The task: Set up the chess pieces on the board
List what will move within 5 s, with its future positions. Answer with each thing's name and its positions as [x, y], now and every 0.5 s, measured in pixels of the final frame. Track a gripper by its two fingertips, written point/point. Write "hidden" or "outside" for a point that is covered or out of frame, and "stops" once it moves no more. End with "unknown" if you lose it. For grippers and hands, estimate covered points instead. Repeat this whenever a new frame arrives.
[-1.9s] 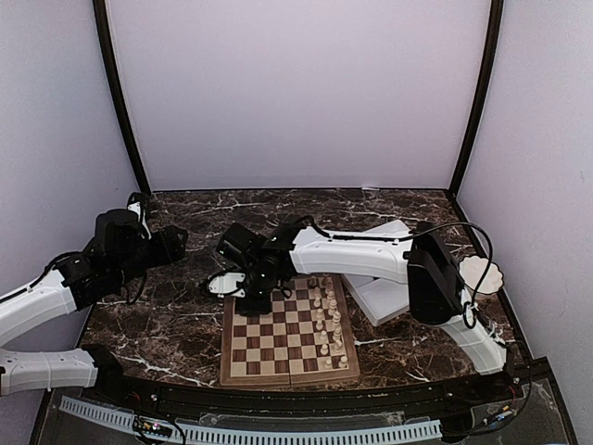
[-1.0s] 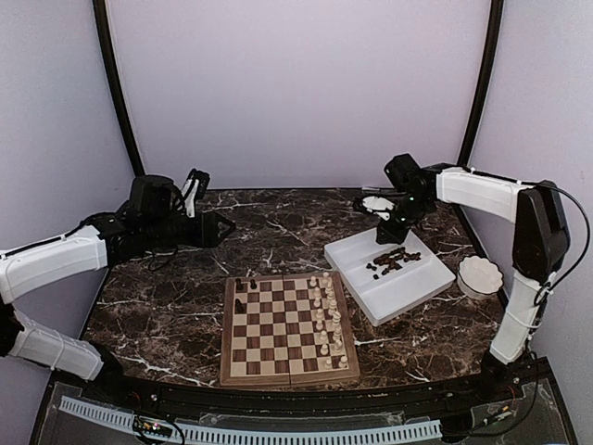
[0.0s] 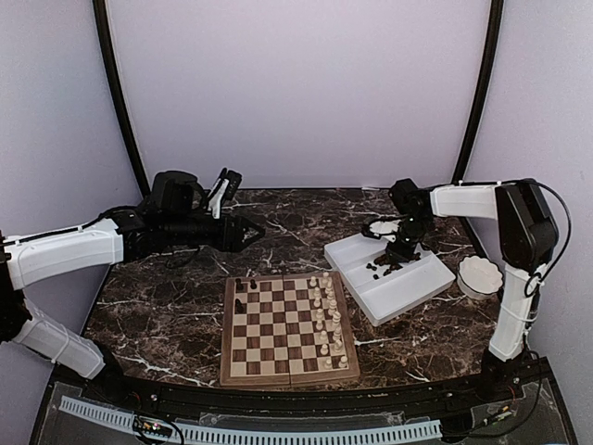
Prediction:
dark chess pawn: [389, 262] [389, 263] [386, 265] hidden [386, 271] [381, 261] [377, 254] [376, 249] [376, 249] [378, 251] [381, 253]
dark chess piece: [381, 261] [380, 261] [378, 265] [374, 267] [375, 272] [380, 276] stops
robot's left gripper: [249, 228]/[264, 233] [253, 232]/[269, 237] [259, 234]/[274, 238] [262, 233]/[277, 237] [264, 232]/[279, 236] [272, 236]/[287, 240] [329, 240]/[341, 237] [356, 248]/[368, 243] [367, 251]/[376, 246] [371, 252]/[376, 248] [374, 252]/[376, 251]
robot's right gripper: [391, 262]/[393, 256] [387, 265]/[390, 257] [386, 270]/[389, 261] [379, 277]/[381, 265] [388, 279]/[389, 272] [384, 264]/[386, 259] [382, 257]/[384, 252] [382, 254]/[384, 249] [380, 255]/[382, 250] [380, 254]/[382, 250] [382, 261]/[386, 250]

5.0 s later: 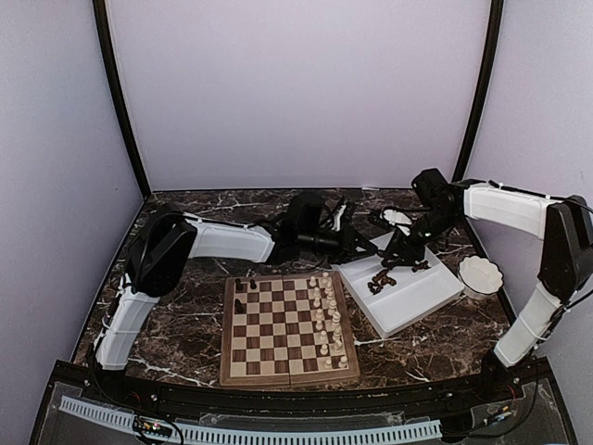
dark chess pawn: [381, 253] [382, 253] [361, 255] hidden hidden hidden [253, 295] stops
tall dark chess piece: [395, 260] [397, 260] [403, 256] [402, 254] [401, 251] [401, 251] [401, 251] [401, 251] [401, 251] [396, 247] [386, 242]
robot's left gripper: [374, 253]/[376, 252] [375, 253]/[377, 251] [357, 255]/[360, 254] [276, 258]/[280, 260] [257, 293]/[261, 295] [253, 296]/[256, 298] [250, 292]/[254, 294] [251, 292]/[255, 294] [251, 292]/[256, 295] [245, 274]/[259, 281] [318, 221]/[332, 220]
robot's right gripper: [384, 264]/[388, 252] [389, 263]/[390, 259] [402, 264]/[404, 260] [400, 259]/[402, 256] [400, 260]/[402, 256] [400, 260]/[402, 257] [400, 260]/[402, 257] [400, 260]/[402, 257] [400, 260]/[402, 257] [400, 260]/[402, 256] [381, 247]/[382, 242]

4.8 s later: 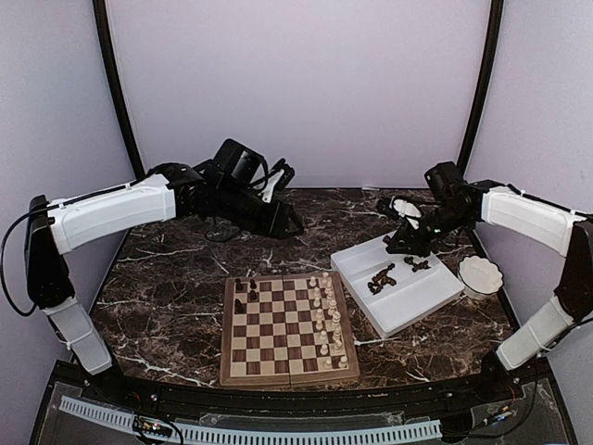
tall dark chess piece: [390, 241] [380, 243] [374, 241] [372, 239] [369, 233] [364, 223] [361, 205] [369, 201] [374, 199] stops
robot's left gripper: [287, 230]/[302, 232] [348, 232]/[360, 226] [361, 241]/[370, 235] [368, 242]/[373, 238] [366, 243]/[370, 241] [365, 239]/[368, 236] [358, 209]/[360, 206] [365, 205]/[366, 202] stops
robot's right gripper: [389, 250]/[391, 246] [374, 249]/[375, 244] [372, 250]/[373, 245] [372, 247]/[373, 242] [374, 249]/[375, 244] [374, 245]/[376, 234] [403, 239]/[407, 228] [389, 206]/[389, 205] [388, 196]/[385, 199] [383, 197]/[381, 199] [382, 200]/[381, 202]

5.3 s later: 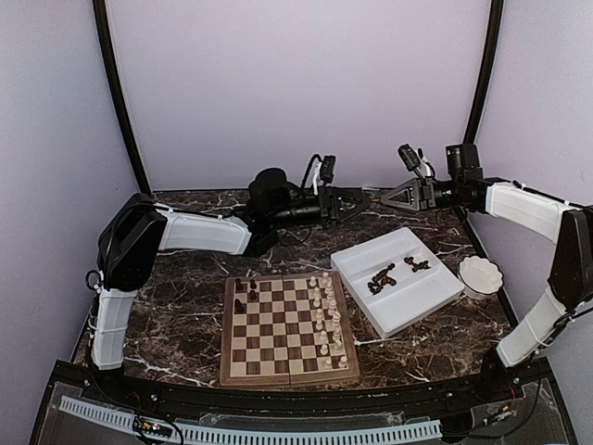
tall dark chess piece: [375, 199] [375, 195] [358, 209] [313, 251] [268, 293] [239, 320] hidden hidden hidden hidden hidden
robot's left gripper: [368, 205]/[369, 203] [365, 211]/[368, 207] [291, 201]/[303, 200] [176, 212]/[198, 211] [156, 220]/[177, 216] [160, 219]/[181, 215] [163, 220]/[183, 216] stops
robot's right gripper: [381, 200]/[380, 202] [381, 201]/[380, 202] [367, 190]/[369, 189] [299, 253]/[300, 247] [257, 301]/[255, 294] [242, 326]/[239, 319] [240, 335]/[237, 328] [241, 336]/[238, 329] [239, 330]/[236, 323] [240, 326]/[238, 320] [241, 329]/[237, 317]

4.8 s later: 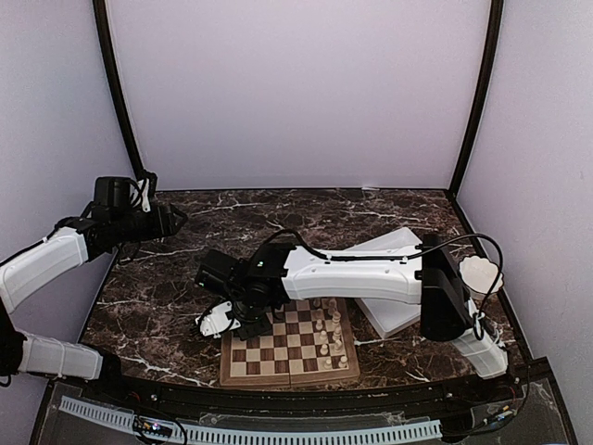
dark chess piece: hidden hidden [381, 276] [381, 276] [381, 276] [381, 276] [381, 276] [387, 269] [389, 252] [376, 249] [370, 250]
robot's left gripper: [167, 222]/[186, 218] [167, 223]/[186, 218] [172, 226]/[191, 222] [198, 216]/[214, 217] [243, 216]/[257, 221] [247, 219]/[261, 225] [246, 218]/[261, 225] [255, 216]/[269, 221] [311, 229]/[325, 233] [352, 242]/[362, 237] [364, 250]/[370, 246]
robot's right gripper: [241, 328]/[237, 318] [242, 330]/[236, 316] [258, 314]/[248, 289] [351, 231]/[354, 217] [389, 260]/[394, 254] [392, 269]/[396, 263] [388, 284]/[392, 276] [392, 276]/[394, 272] [392, 257]/[393, 254] [375, 260]/[376, 255] [374, 257]/[374, 252]

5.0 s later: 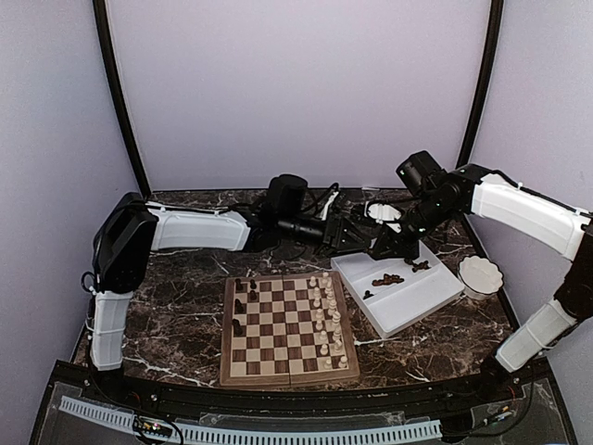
dark chess piece: [370, 250] [370, 249] [369, 234] [372, 221] [374, 217] [376, 213] [376, 214] [358, 226] [316, 253] [283, 275] hidden
robot's left gripper: [363, 250]/[369, 245] [367, 253]/[369, 251] [365, 243]/[366, 242] [366, 220]/[367, 220] [367, 218]/[368, 217] [370, 214]/[371, 214] [371, 216]/[372, 216] [355, 223]/[363, 223] [229, 181]/[246, 181] [183, 195]/[206, 197] [177, 194]/[200, 197]
robot's right gripper: [374, 257]/[375, 252] [374, 257]/[375, 250] [399, 203]/[405, 197] [388, 213]/[385, 220] [379, 218]/[375, 225] [378, 216]/[374, 222] [377, 214]/[375, 216] [375, 199]/[375, 199] [338, 233]/[339, 228] [279, 283]/[277, 276] [252, 347]/[247, 340]

